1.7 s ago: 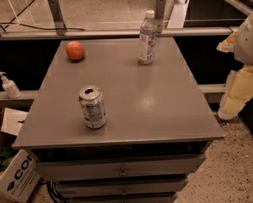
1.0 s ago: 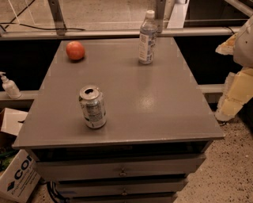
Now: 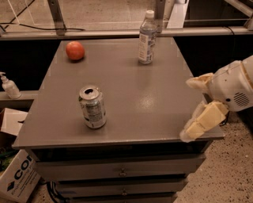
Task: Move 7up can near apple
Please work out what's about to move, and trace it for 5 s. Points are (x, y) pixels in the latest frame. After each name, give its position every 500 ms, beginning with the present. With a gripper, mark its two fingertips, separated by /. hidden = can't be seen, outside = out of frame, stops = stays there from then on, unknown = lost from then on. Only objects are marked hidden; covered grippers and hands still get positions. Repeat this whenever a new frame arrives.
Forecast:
silver 7up can: (92, 107) (92, 107) (92, 107) (92, 107) (92, 107) (92, 107) (92, 107) (92, 107) (88, 111) (90, 109) (96, 103)
white gripper with yellow padded fingers: (183, 138)/(188, 82) (164, 138)/(169, 85) (150, 139)/(161, 85) (137, 136)/(154, 86) (125, 133)/(145, 86) (113, 133)/(132, 86) (98, 134)/(119, 87) (83, 133)/(105, 88) (77, 122)/(89, 98) (80, 117)/(90, 97) (86, 109)/(96, 92)

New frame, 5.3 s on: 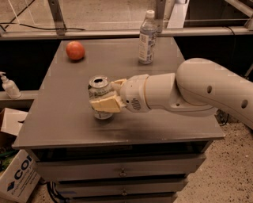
silver 7up can: (101, 98) (104, 86) (109, 72) (113, 58) (109, 51) (100, 49) (92, 48) (89, 50) (86, 52) (85, 52) (84, 53)
white gripper with yellow padded fingers: (91, 102)/(101, 87) (96, 90)/(105, 77) (101, 75)/(110, 63) (105, 61)/(114, 51) (101, 53)/(110, 44) (92, 50)/(101, 41) (84, 49)/(93, 41) (81, 51)/(90, 42) (78, 53)/(87, 44) (77, 55)/(86, 45) (76, 57)/(86, 46)

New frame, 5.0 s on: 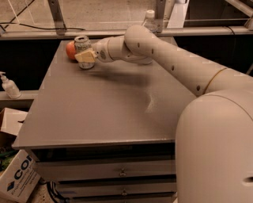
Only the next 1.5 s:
white gripper with yellow padded fingers: (76, 57)/(86, 46) (73, 65)/(94, 45) (77, 69)/(103, 47) (88, 74)/(116, 50)

